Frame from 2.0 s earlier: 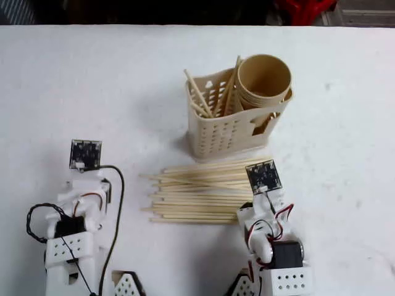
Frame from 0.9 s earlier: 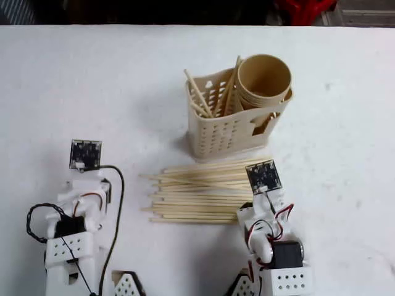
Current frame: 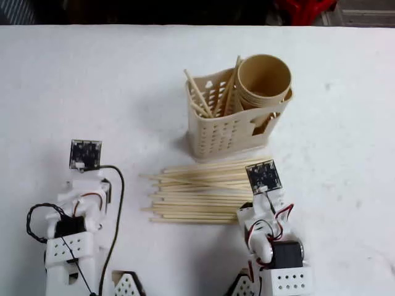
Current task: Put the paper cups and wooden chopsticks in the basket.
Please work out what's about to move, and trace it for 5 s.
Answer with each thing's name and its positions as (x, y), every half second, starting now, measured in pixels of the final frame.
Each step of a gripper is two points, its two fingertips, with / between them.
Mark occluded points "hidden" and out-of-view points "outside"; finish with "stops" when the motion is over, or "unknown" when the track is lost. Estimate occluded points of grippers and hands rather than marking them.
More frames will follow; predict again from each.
wooden chopstick: (204, 184) (204, 184) (204, 184) (204, 184) (204, 184) (204, 184) (204, 175) (198, 156) (181, 102) (179, 47) (188, 38)
left gripper: (90, 186)/(96, 187) (112, 183)/(118, 184) (91, 172)/(97, 174) (83, 168)/(88, 170) stops
right gripper: (250, 203)/(256, 202) (250, 203)/(256, 202) (260, 187)/(279, 180) (238, 175)/(257, 163) (194, 189)/(200, 174) (195, 187)/(197, 179) (197, 176)/(199, 170) (191, 153)/(194, 149) (175, 93)/(180, 90) (171, 34)/(178, 31) (182, 31)/(192, 27)

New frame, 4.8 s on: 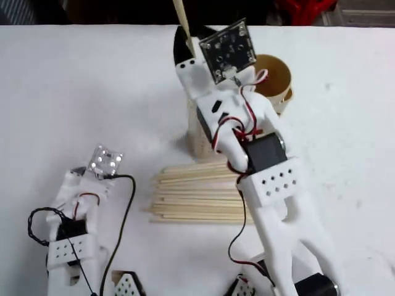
wooden chopstick: (188, 38) hidden hidden (201, 102) stops
wooden chopstick: (214, 221) (214, 221) (214, 221) (214, 221) (214, 221) (214, 221) (214, 221) (213, 215) (214, 165) (212, 109) (198, 26)
right gripper: (181, 26)/(188, 24) (183, 40)/(200, 31) (194, 71)/(211, 61) (202, 149)/(209, 140) (195, 219)/(197, 205) (200, 226)/(201, 214) (204, 224)/(205, 215) (207, 216)/(208, 212) (206, 160)/(210, 156) (203, 98)/(209, 95) (190, 9)/(197, 7)

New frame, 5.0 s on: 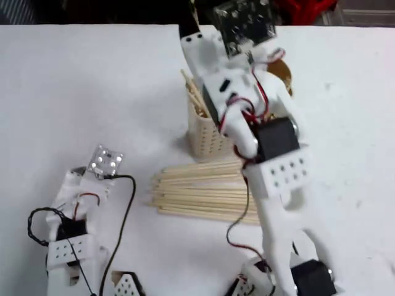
wooden chopstick: (198, 26) (201, 65) (203, 105) stops
wooden chopstick: (209, 209) (209, 209) (209, 209) (209, 209) (209, 209) (209, 209) (209, 209) (209, 209) (209, 209) (209, 209) (208, 192)
right gripper: (190, 9)/(197, 7) (196, 18)/(211, 13) (202, 27)/(225, 20) (194, 145)/(203, 132) (192, 200)/(196, 186) (196, 213)/(199, 200) (199, 218)/(201, 207) (199, 213)/(202, 204) (198, 212)/(201, 202) (198, 211)/(199, 205) (199, 193)/(201, 188)

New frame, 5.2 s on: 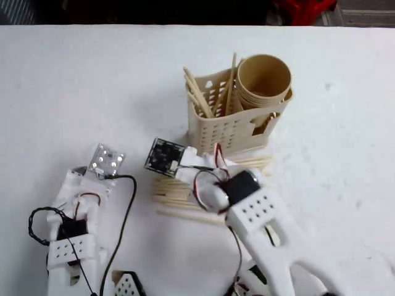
wooden chopstick: (207, 181) (191, 94) (196, 38) hidden (206, 100) stops
left gripper: (84, 167)/(90, 169) (84, 167)/(90, 169) (84, 167)/(90, 169) (84, 167)/(90, 169) (84, 167)/(90, 169) (84, 167)/(90, 169) (84, 167)/(90, 169) (84, 167)/(90, 169) (80, 168)/(86, 169) (58, 170)/(64, 171) (60, 176)/(66, 176)
right gripper: (200, 181)/(202, 176) (181, 82)/(188, 78) (188, 25)/(195, 23) (195, 49)/(207, 44) (190, 184)/(196, 173) (188, 224)/(189, 213) (187, 223)/(188, 212) (190, 221)/(191, 213) (194, 219)/(195, 213) (199, 219)/(200, 214) (200, 219)/(201, 214)

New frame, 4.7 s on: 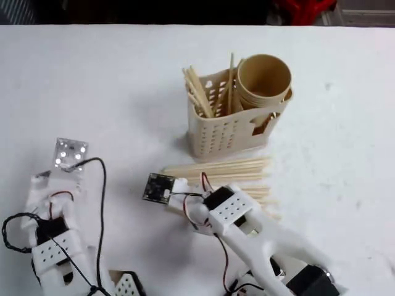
wooden chopstick: (218, 221) (218, 221) (216, 199) (220, 126) (225, 54) (223, 40) (216, 66) (210, 92) (209, 97) stops
left gripper: (49, 171)/(56, 171) (67, 178)/(73, 179) stops
right gripper: (201, 219)/(202, 214) (200, 219)/(201, 214) (207, 197)/(209, 192) (214, 120)/(218, 117) (220, 43)/(227, 42) (217, 56)/(223, 52) (208, 128)/(212, 120) (198, 200)/(200, 188) (199, 208)/(201, 196) (202, 201)/(204, 189) (202, 198)/(204, 186)

